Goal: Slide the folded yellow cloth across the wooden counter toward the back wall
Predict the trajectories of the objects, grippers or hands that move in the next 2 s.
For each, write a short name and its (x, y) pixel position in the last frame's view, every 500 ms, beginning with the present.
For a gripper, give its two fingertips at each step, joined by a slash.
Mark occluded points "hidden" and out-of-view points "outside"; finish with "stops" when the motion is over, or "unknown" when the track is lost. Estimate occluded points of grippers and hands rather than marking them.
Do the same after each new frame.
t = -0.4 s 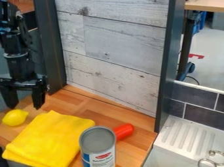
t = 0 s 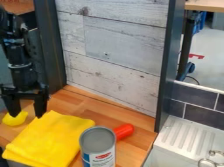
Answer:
folded yellow cloth: (49, 139) (49, 139) (53, 135) (65, 122) (75, 111)
black robot gripper: (15, 116)/(40, 117) (27, 135)/(47, 139) (36, 139)/(53, 146) (52, 125)/(67, 133) (62, 114)/(77, 122)

